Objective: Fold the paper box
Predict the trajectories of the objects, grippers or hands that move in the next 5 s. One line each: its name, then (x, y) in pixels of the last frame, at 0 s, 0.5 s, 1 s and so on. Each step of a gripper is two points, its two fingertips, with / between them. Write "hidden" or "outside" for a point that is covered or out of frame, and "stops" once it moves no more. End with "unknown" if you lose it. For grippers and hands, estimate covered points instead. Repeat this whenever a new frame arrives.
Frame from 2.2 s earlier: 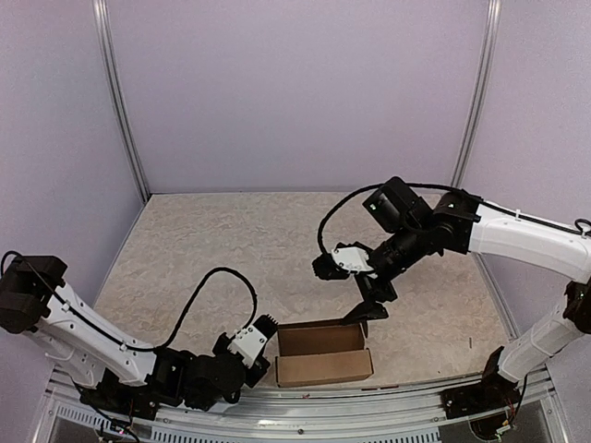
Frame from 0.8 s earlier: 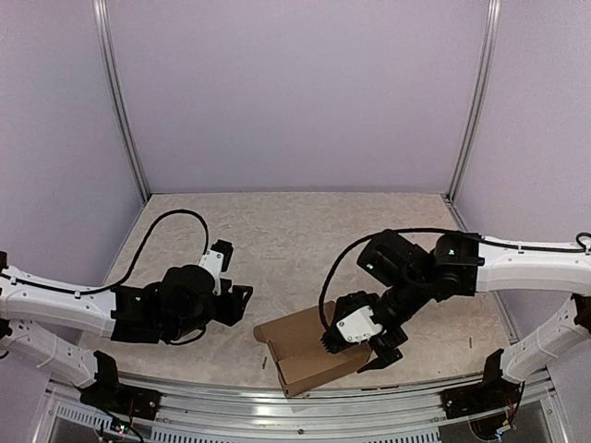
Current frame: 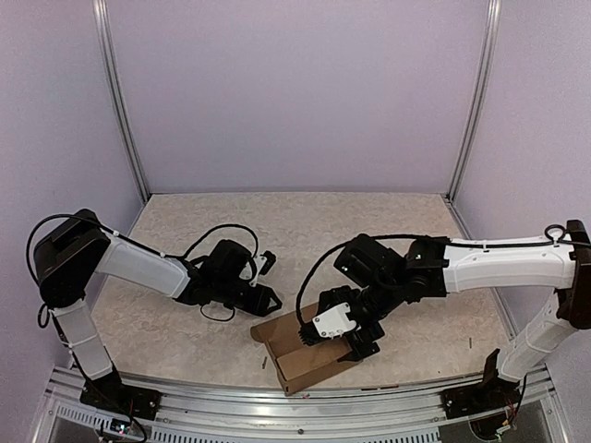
brown cardboard box: (310, 348) (310, 348) (308, 341) (306, 336) (309, 335) (318, 332) (325, 330) (326, 331) (326, 331) (323, 332) (320, 328)
robot's left gripper: (270, 302)/(281, 306) (268, 313)/(276, 319) (274, 314)/(280, 318) (260, 309)/(269, 312) (272, 308)/(282, 314) (283, 308)/(294, 316) (264, 270)/(284, 277) (254, 300)/(274, 302) (257, 315)/(268, 313) (270, 314)/(271, 314) (276, 307)/(277, 307)
robot's right gripper: (339, 359)/(319, 318) (337, 359)/(317, 317) (322, 326)/(312, 287) (314, 329)/(306, 295) (316, 324)/(310, 293) (324, 312)/(317, 277) (348, 303)/(347, 269) (366, 292)/(361, 248) (367, 347)/(350, 304) (352, 345)/(336, 304) (330, 325)/(323, 291)

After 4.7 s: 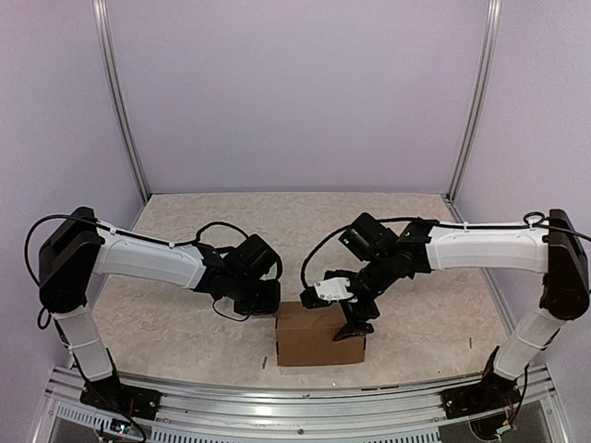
brown cardboard box: (320, 333) (320, 324) (316, 317) (321, 301) (335, 300) (341, 306) (344, 312) (341, 314) (336, 314) (330, 316) (325, 320)
robot's left gripper: (275, 308)/(276, 308) (275, 305)/(275, 305) (279, 292)/(279, 293) (284, 277)/(284, 277) (297, 273)/(298, 273) (297, 253)/(306, 259) (343, 289)/(354, 297) (337, 296)/(347, 302) (329, 302)/(335, 311) (327, 304)/(331, 314) (315, 306)/(318, 315)
robot's right gripper: (336, 338)/(323, 299) (329, 318)/(324, 286) (327, 313)/(328, 281) (331, 304)/(334, 271) (335, 295)/(338, 263) (342, 297)/(347, 275) (348, 301)/(355, 284) (357, 286)/(363, 272) (380, 279)/(385, 252) (365, 287)/(368, 256) (367, 312)/(366, 278)

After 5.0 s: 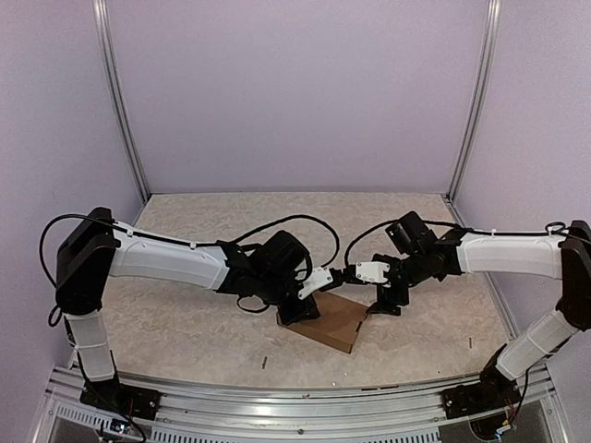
brown cardboard box: (324, 320) (314, 330) (314, 329) (315, 327) (313, 329) (308, 335) (313, 333) (313, 333) (313, 333) (313, 335) (313, 342)
robot's left gripper: (314, 307)/(317, 316) (295, 315)/(299, 325) (312, 284)/(319, 297) (295, 309)/(309, 325) (251, 340)/(254, 341) (257, 329)/(262, 330) (286, 291)/(291, 292) (289, 261)/(300, 265) (279, 343)/(283, 345) (271, 359)/(272, 359) (269, 317)/(271, 318)
robot's right gripper: (367, 313)/(366, 278) (351, 327)/(349, 290) (359, 300)/(357, 261) (350, 277)/(353, 244) (350, 312)/(348, 275) (341, 354)/(329, 315) (335, 364)/(320, 323) (361, 278)/(367, 244) (333, 260)/(337, 245) (321, 285)/(323, 268) (341, 306)/(342, 288)

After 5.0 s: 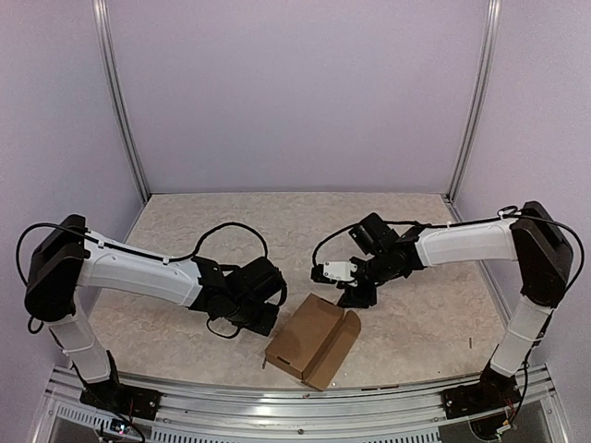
brown cardboard box: (313, 342) (313, 342) (313, 342) (320, 319) (322, 309) (323, 311) (323, 313) (323, 313) (322, 313) (318, 311) (318, 311)
robot's left gripper: (266, 320)/(267, 321) (256, 312)/(259, 313) (273, 374)/(273, 374) (275, 326)/(275, 326) (281, 274)/(286, 277) (286, 254)/(304, 261) (290, 275)/(307, 279) (295, 280)/(308, 283) (297, 279)/(309, 282) (267, 288)/(283, 293) (260, 271)/(280, 274)
robot's right gripper: (339, 305)/(340, 287) (355, 299)/(356, 279) (310, 281)/(311, 264) (329, 282)/(330, 266) (377, 303)/(379, 286) (386, 305)/(383, 266) (377, 342)/(361, 305) (369, 345)/(353, 314) (359, 336)/(350, 312) stops

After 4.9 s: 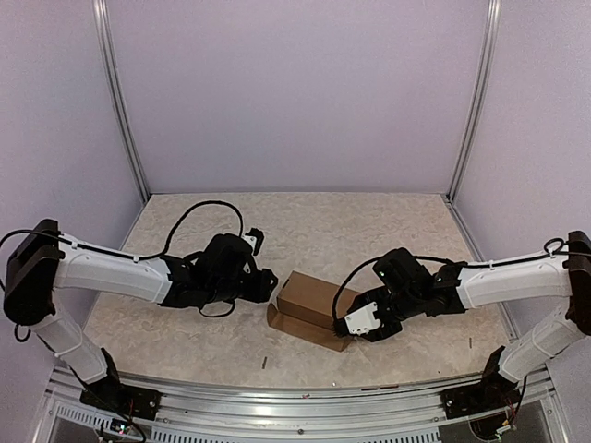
robot's left gripper: (257, 278)/(277, 281) (287, 283)/(304, 286) (303, 284)/(317, 289) (307, 281)/(320, 288) (307, 281)/(319, 288) (304, 279)/(317, 285) (301, 272)/(314, 277) (300, 272)/(314, 277) (301, 273)/(314, 278) (288, 268)/(304, 275) (261, 310)/(275, 316)
robot's right gripper: (357, 334)/(349, 312) (357, 335)/(349, 309) (358, 340)/(348, 314) (359, 343)/(349, 316) (363, 336)/(353, 294) (359, 321)/(352, 287) (367, 358)/(353, 328) (356, 353)/(345, 321) (351, 342)/(345, 320) stops

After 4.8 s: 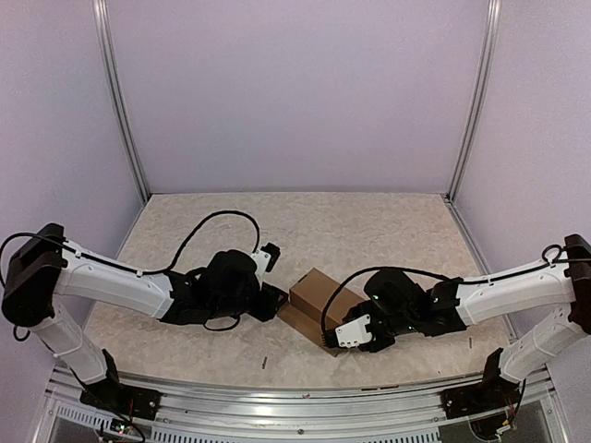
robot's left gripper: (271, 289)/(287, 296) (260, 306)/(272, 311) (270, 306)/(278, 310) (277, 305)/(278, 305) (281, 302)/(281, 302) (282, 302)/(283, 303) (284, 300)/(285, 300) (286, 298)/(286, 298) (286, 296)/(287, 296) (287, 296)/(287, 296) (289, 291)/(293, 295)

